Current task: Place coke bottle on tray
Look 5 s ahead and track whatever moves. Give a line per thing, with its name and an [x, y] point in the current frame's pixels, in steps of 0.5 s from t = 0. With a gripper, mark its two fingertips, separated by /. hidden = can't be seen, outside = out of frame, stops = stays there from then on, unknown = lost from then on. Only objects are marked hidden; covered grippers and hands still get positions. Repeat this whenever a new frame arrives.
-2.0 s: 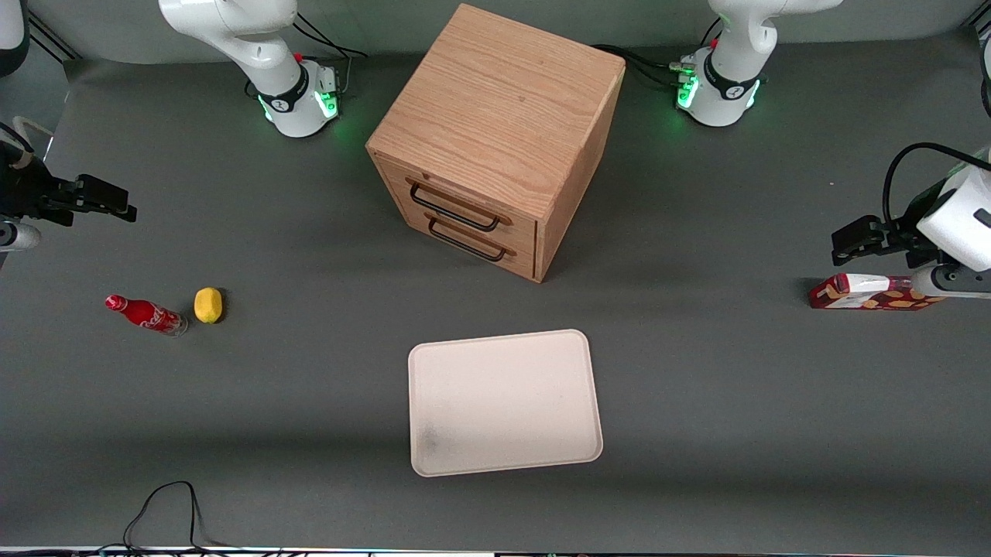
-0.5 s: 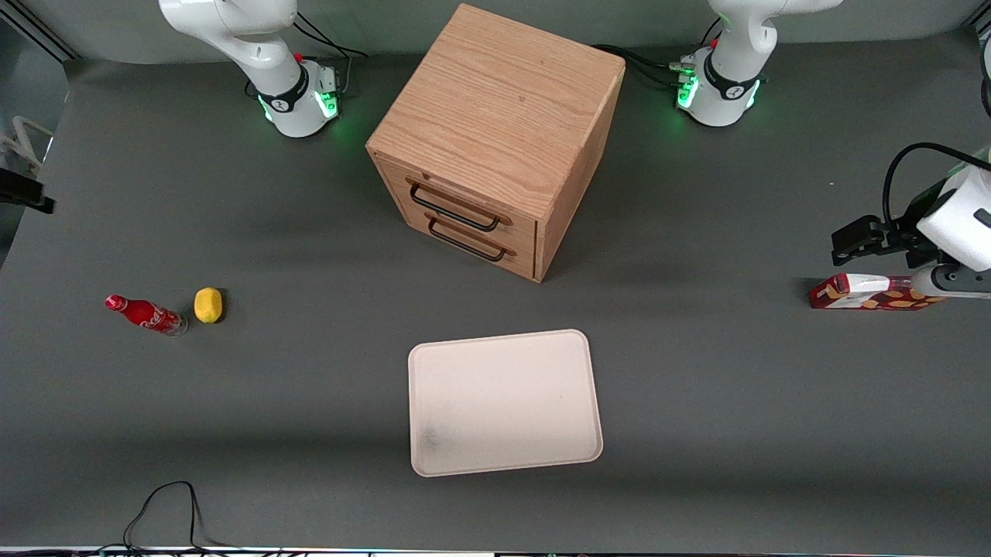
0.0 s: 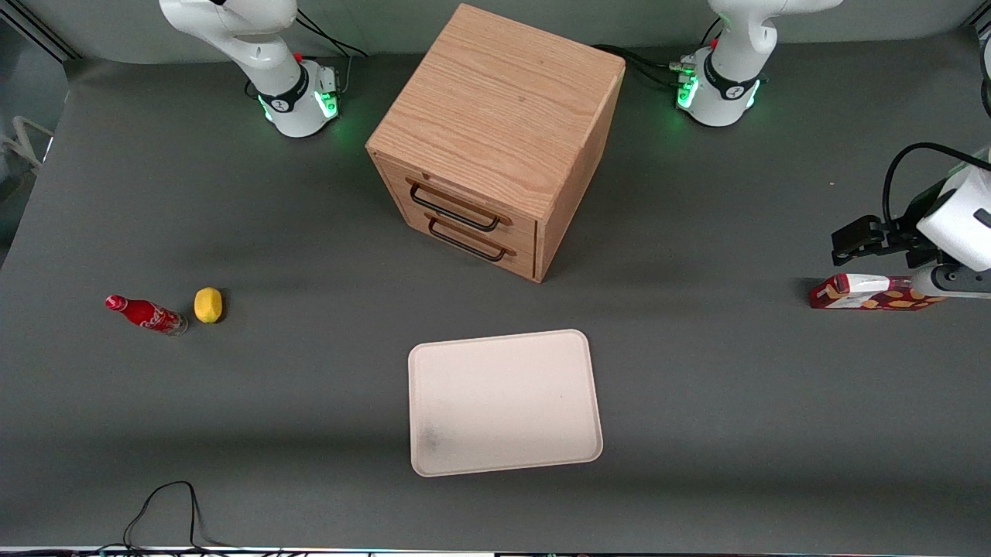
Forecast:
red coke bottle: [150, 316] [150, 316] [150, 316] [150, 316] [150, 316] [150, 316] [147, 317] [107, 293] [66, 269] [181, 301] [326, 376]
left gripper: outside [37, 285]/[26, 269] [92, 289]/[85, 273] [125, 293]/[122, 277] [141, 299]/[138, 285] [139, 302]/[136, 288] [130, 302]/[127, 286] [82, 279]/[74, 264] [33, 255]/[21, 241] [159, 294]/[155, 283] [316, 374]/[317, 365]

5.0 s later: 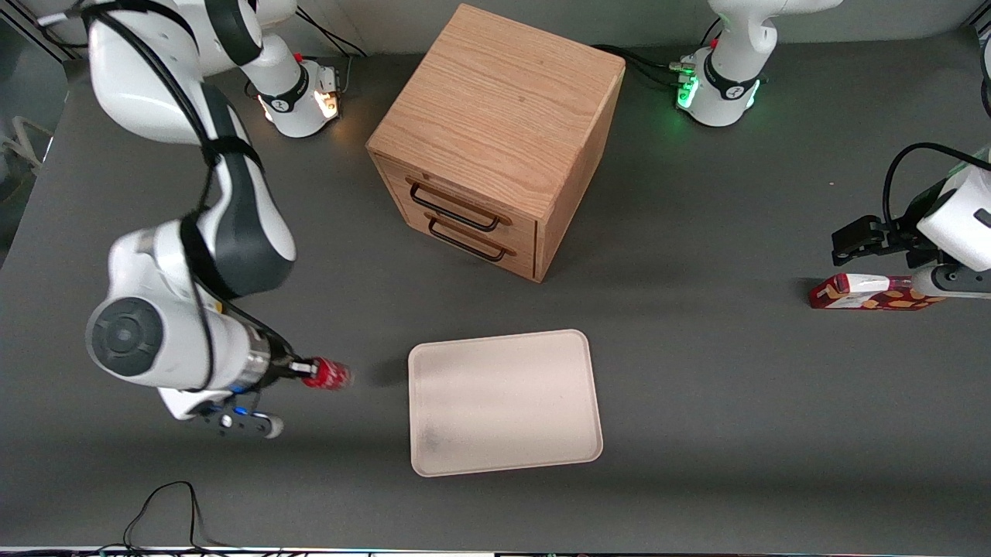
red coke bottle: [325, 374] [372, 423] [408, 430] [422, 434] [430, 439] [433, 444] stops
left gripper: [314, 373]/[316, 364] [361, 415]/[366, 404] [402, 419]/[408, 407] [416, 422]/[422, 408] [424, 428]/[431, 411] [418, 424]/[425, 407] [400, 408]/[406, 392] [344, 370]/[347, 355] [232, 300]/[229, 285] [179, 252]/[173, 235] [171, 246]/[165, 229]

